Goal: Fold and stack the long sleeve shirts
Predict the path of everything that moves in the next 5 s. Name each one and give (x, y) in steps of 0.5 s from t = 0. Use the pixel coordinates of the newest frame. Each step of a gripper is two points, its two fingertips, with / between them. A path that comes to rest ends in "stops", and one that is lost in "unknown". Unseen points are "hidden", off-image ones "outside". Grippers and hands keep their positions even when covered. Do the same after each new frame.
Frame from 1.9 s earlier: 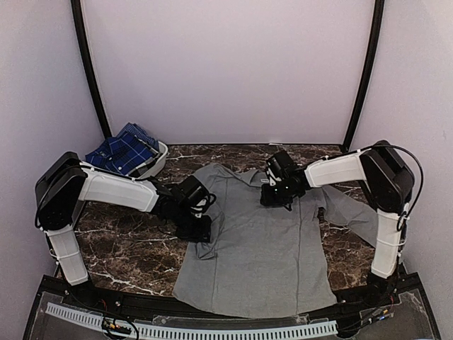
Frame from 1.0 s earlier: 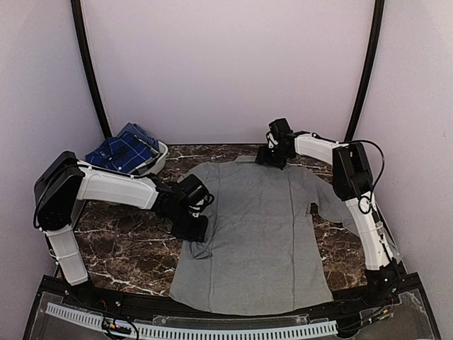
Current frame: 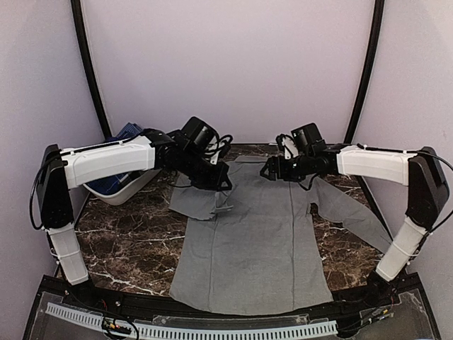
grey long sleeve shirt: (262, 233) (262, 233) (262, 233) (262, 233) (262, 233) (263, 233) (260, 229) (255, 223) stops
robot's left gripper: (230, 188)/(230, 188) (243, 214)/(244, 214) (248, 212)/(249, 211) (244, 210)/(251, 208) (209, 182)/(222, 177) (187, 233)/(198, 230) (191, 228)/(201, 224) (176, 220)/(186, 217) (144, 245)/(155, 242) (149, 263)/(158, 261) (153, 268)/(160, 266)
robot's right gripper: (260, 174)/(277, 175) (254, 209)/(272, 208) (230, 224)/(252, 221) (244, 218)/(245, 218) (249, 206)/(249, 206) (248, 206)/(248, 206) (244, 202)/(245, 202) (237, 183)/(237, 183) (229, 175)/(230, 175) (226, 155)/(226, 155) (230, 147)/(230, 147)

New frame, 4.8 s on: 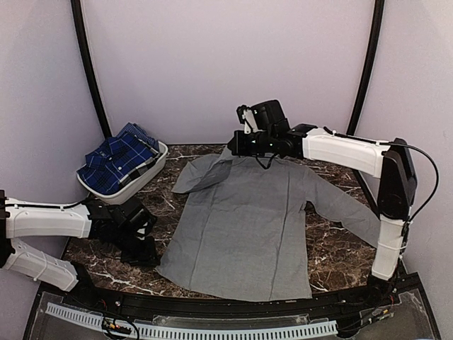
grey long sleeve shirt: (256, 222) (256, 222) (260, 221) (270, 218) (274, 220) (274, 218) (274, 218) (273, 221) stops
robot's left gripper: (152, 265)/(160, 264) (157, 267)/(159, 267) (176, 244)/(176, 244) (207, 252)/(207, 252) (212, 267)/(212, 268) (212, 271)/(212, 271) (213, 273)/(214, 273) (212, 269)/(219, 273) (199, 234)/(208, 234) (185, 225)/(194, 225) (185, 226)/(194, 225)
robot's right gripper: (229, 146)/(229, 146) (235, 143)/(235, 143) (258, 126)/(258, 126) (313, 118)/(313, 118) (325, 119)/(326, 119) (334, 111)/(334, 111) (334, 114)/(334, 114) (314, 134)/(315, 134) (239, 185)/(240, 185) (215, 240)/(215, 240) (225, 254)/(227, 252)

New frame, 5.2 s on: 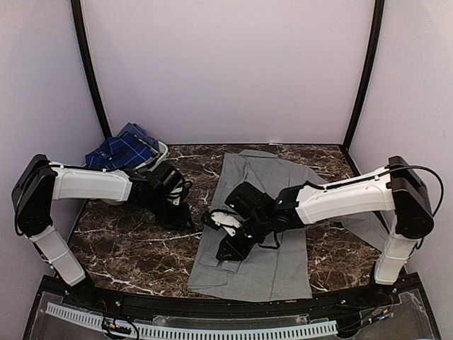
grey long sleeve shirt: (272, 224) (272, 224) (271, 224) (263, 225) (248, 225) (241, 223) stops
robot's left gripper: (185, 229)/(194, 228) (186, 241)/(196, 239) (200, 244)/(206, 243) (194, 245)/(195, 245) (173, 254)/(173, 254) (170, 245)/(175, 244) (178, 216)/(187, 215) (203, 209)/(211, 208) stops
robot's right gripper: (218, 259)/(222, 254) (239, 240)/(248, 235) (263, 201)/(272, 201) (245, 195)/(253, 195) (211, 189)/(218, 188) (217, 179)/(226, 178) (271, 168)/(281, 169) (337, 193)/(353, 199) (343, 206)/(357, 213) (333, 200)/(335, 200) (344, 194)/(362, 200)

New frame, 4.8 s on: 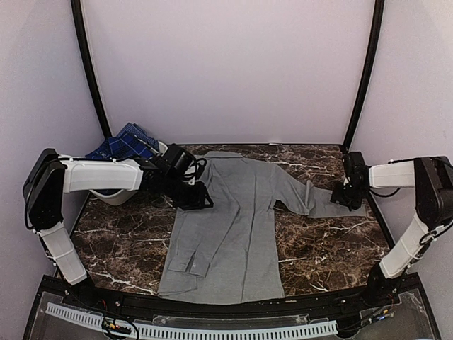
grey long sleeve shirt: (239, 222) (239, 222) (238, 222) (234, 223) (228, 226) (227, 227) (226, 227) (225, 227) (222, 225) (218, 222) (216, 221)
robot's left gripper: (205, 207)/(213, 206) (205, 206)/(213, 205) (205, 206)/(213, 205) (207, 204)/(215, 202) (219, 194)/(228, 187) (216, 196)/(227, 185) (221, 196)/(226, 191) (219, 182)/(220, 182) (191, 139)/(192, 139) (163, 135)/(163, 134) (161, 129)/(162, 129)
robot's right gripper: (334, 199)/(348, 204) (350, 201)/(368, 208) (355, 204)/(357, 205) (330, 158)/(331, 159) (243, 190)/(244, 190) (226, 200)/(226, 200) (222, 201)/(224, 200) (234, 194)/(251, 189) (272, 193)/(289, 193) (267, 231)/(282, 228) (276, 278)/(287, 275)

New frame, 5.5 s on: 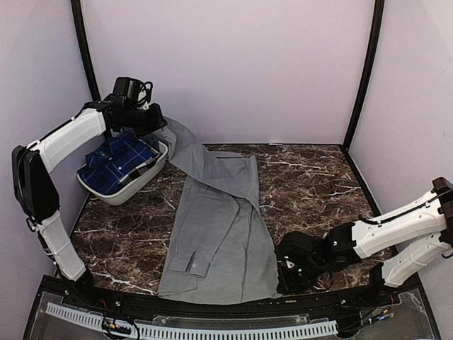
grey long sleeve shirt: (215, 220) (224, 220) (215, 215) (212, 213) (212, 213) (214, 214) (215, 227) (211, 222) (207, 216) stops
robot's left gripper: (165, 124)/(166, 124) (176, 106)/(177, 105) (162, 93)/(163, 93) (150, 104)/(151, 104) (159, 98)/(160, 98) (165, 104)/(166, 103) (188, 174)/(189, 174) (199, 189)/(200, 188) (193, 184)/(193, 184) stops
robot's right gripper: (278, 290)/(280, 290) (295, 272)/(295, 272) (266, 276)/(266, 276) (248, 281)/(248, 281) (240, 269)/(241, 269) (256, 255)/(256, 255) (249, 264)/(249, 264) (238, 237)/(238, 237) (236, 227)/(236, 227) (223, 189)/(224, 189) (252, 219)/(252, 219)

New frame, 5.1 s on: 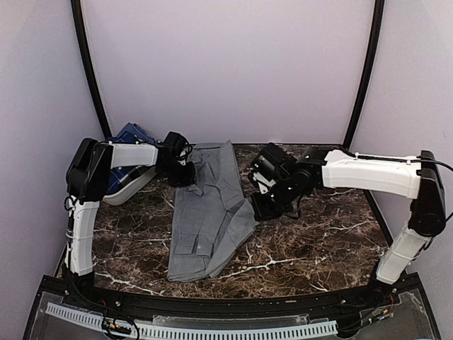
grey long sleeve shirt: (208, 212) (211, 217) (213, 221) (214, 222) (214, 221) (214, 220) (214, 218) (213, 215) (210, 212) (208, 209) (207, 208)
robot's left gripper: (193, 184)/(194, 184) (193, 184)/(194, 184) (193, 182)/(194, 182) (196, 169)/(196, 168) (198, 134)/(199, 134) (202, 126)/(203, 126) (208, 109)/(208, 109) (208, 105)/(209, 105) (207, 101)/(208, 101) (197, 82)/(198, 81) (196, 79)/(197, 79)
robot's right gripper: (255, 219)/(256, 219) (262, 240)/(262, 240) (279, 257)/(280, 257) (254, 256)/(256, 255) (259, 251)/(271, 246) (267, 258)/(279, 255) (276, 255)/(277, 255) (283, 254)/(283, 254) (244, 250)/(245, 250) (219, 256)/(219, 256) (217, 259)/(217, 259)

